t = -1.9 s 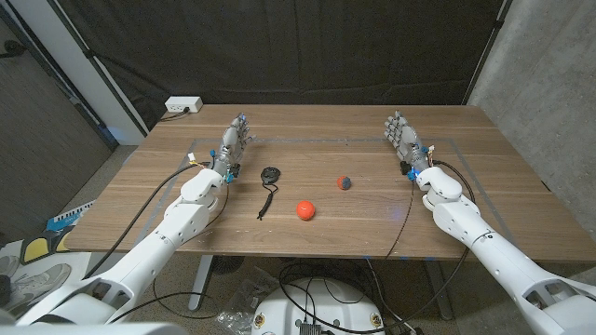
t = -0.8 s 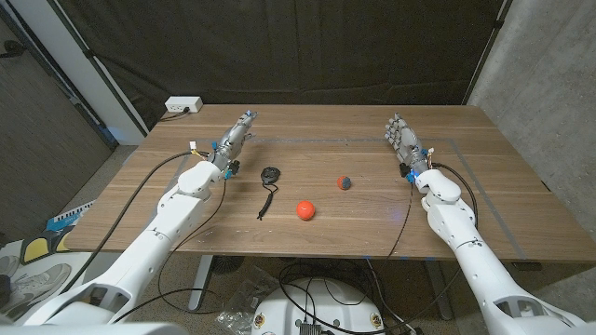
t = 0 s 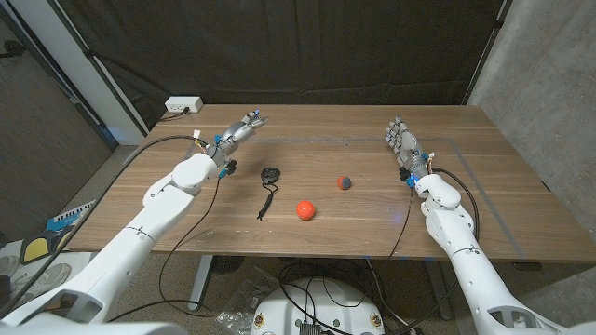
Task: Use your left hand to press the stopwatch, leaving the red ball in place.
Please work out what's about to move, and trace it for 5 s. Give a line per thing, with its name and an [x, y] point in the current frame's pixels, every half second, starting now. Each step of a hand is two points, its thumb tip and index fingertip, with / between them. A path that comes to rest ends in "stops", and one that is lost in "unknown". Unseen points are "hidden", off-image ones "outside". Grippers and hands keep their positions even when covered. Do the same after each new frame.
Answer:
left hand: [267, 119]/[258, 111] [276, 126]/[264, 115] [280, 135]/[269, 122] [281, 142]/[267, 129] [279, 152]/[263, 138] [277, 162]/[258, 147] [275, 168]/[256, 154] [275, 173]/[255, 159] [275, 176]/[257, 162] [276, 178]/[259, 165] [276, 179]/[262, 166]
right hand: [398, 117]/[391, 123] [400, 119]/[393, 125] [403, 122]/[397, 128] [406, 124]/[399, 130] [408, 127]/[400, 132] [409, 127]/[401, 133] [411, 128]/[402, 133] [412, 128]/[403, 134] stops

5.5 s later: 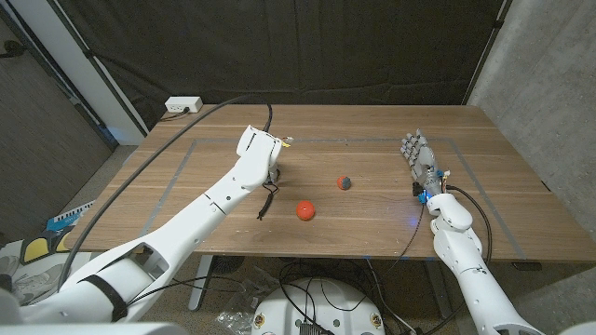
left hand: [276, 181]/[264, 167] [276, 181]/[266, 167] [276, 181]/[267, 167] [275, 181]/[267, 167] [273, 181]/[267, 167] [273, 182]/[268, 167] [273, 182]/[269, 166] [275, 175]/[270, 158] [278, 163]/[272, 146] [293, 152]/[285, 130] [296, 138]/[286, 113]

